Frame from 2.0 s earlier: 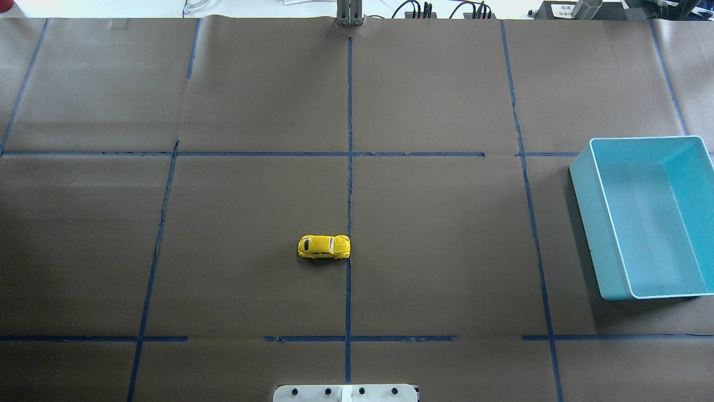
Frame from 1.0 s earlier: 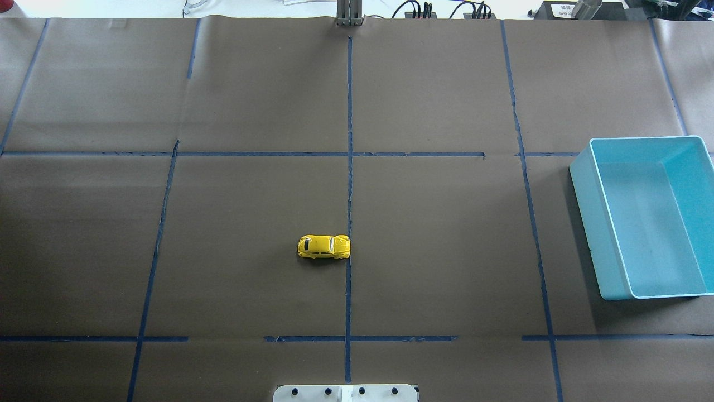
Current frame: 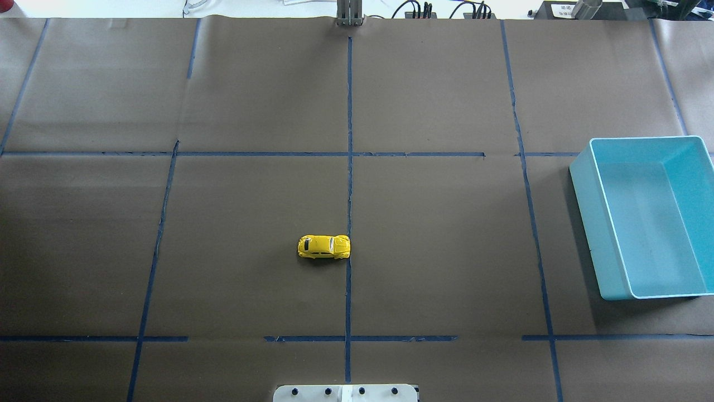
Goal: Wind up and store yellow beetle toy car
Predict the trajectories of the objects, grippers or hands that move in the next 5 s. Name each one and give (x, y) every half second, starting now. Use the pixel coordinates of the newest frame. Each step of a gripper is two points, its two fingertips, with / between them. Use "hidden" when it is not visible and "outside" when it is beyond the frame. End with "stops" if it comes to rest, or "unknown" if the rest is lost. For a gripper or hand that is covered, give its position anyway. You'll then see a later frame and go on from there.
robot's left gripper: outside outside outside/(24, 116) (111, 115)/(140, 145) (216, 158)/(231, 200) (272, 190)/(274, 234) (290, 201)/(290, 245) (305, 218)/(305, 260) (310, 221)/(311, 262) (318, 223)/(319, 263) (323, 233)/(325, 273)

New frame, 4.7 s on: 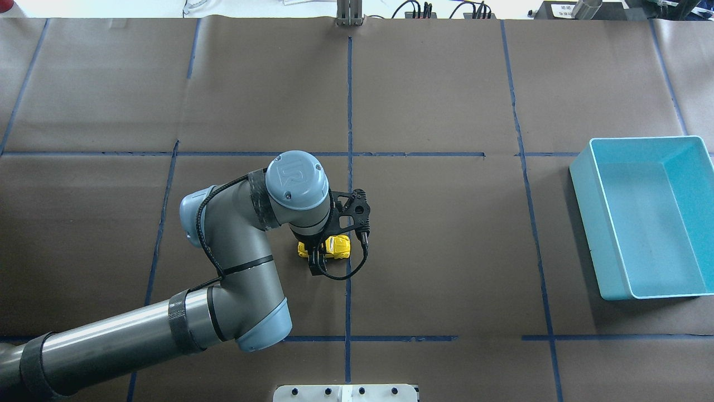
yellow beetle toy car: (324, 247) (324, 247) (324, 248) (324, 249) (325, 247) (325, 239) (326, 231) (331, 229) (332, 228) (328, 228) (321, 230)
robot's left gripper: (320, 226)/(322, 266) (324, 236)/(326, 274) (327, 238)/(329, 273) (330, 245)/(331, 266) (329, 237)/(330, 257) (328, 226)/(329, 246) (330, 224)/(330, 244) (337, 221)/(337, 241) (337, 220)/(336, 240) (333, 221)/(332, 240) (327, 222)/(326, 241)

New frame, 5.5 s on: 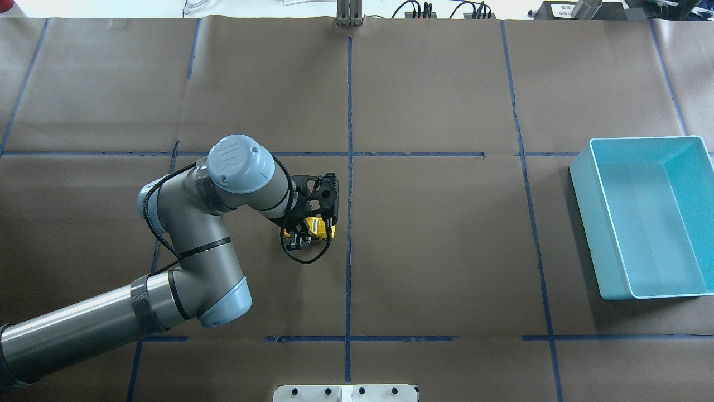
yellow beetle toy car: (309, 228) (297, 230) (286, 232) (272, 233) (253, 233) (271, 234) (356, 234) (448, 234) (488, 233) (515, 232) (515, 232)
robot's left gripper: (315, 221)/(314, 241) (302, 223)/(300, 243) (293, 226)/(292, 245) (278, 226)/(276, 245) (258, 227)/(256, 246) (248, 217)/(242, 251) (244, 210)/(238, 250) (228, 193)/(224, 233) (184, 173)/(185, 214) (102, 140)/(120, 178) outside/(31, 133)

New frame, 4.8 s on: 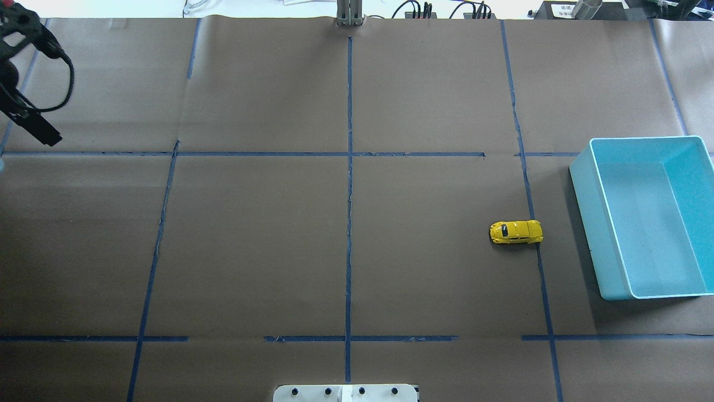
robot's left gripper: (27, 111)/(60, 144) outside outside outside outside outside outside outside outside outside outside
robot's right gripper: outside outside (665, 163)/(697, 143) (601, 152)/(629, 123) (568, 180)/(582, 139) (553, 183)/(556, 138) (535, 211)/(531, 166) (528, 241)/(520, 199) (534, 248)/(524, 207) (530, 255)/(520, 215) (525, 250)/(518, 223)

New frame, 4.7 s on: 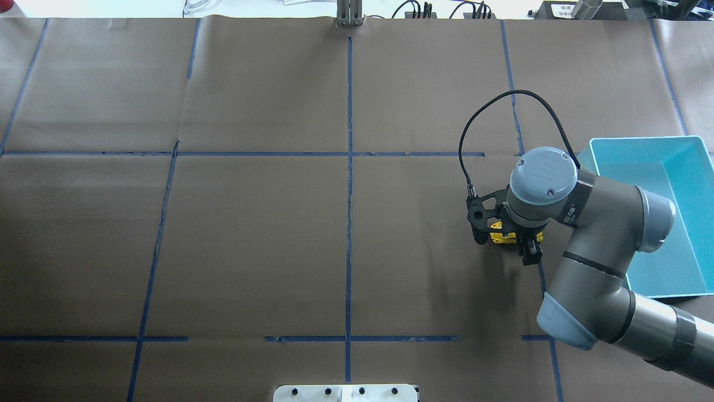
yellow beetle toy car: (515, 232) (515, 232) (527, 223) (573, 207) (636, 213) (670, 230) (656, 245) (648, 250) stops
robot's right gripper: (529, 255)/(519, 216) (523, 247)/(517, 226) (528, 233)/(524, 213) (572, 215)/(567, 193) (649, 223)/(642, 200) (687, 244)/(680, 221) (688, 253)/(677, 219) (697, 253)/(685, 208) outside outside outside

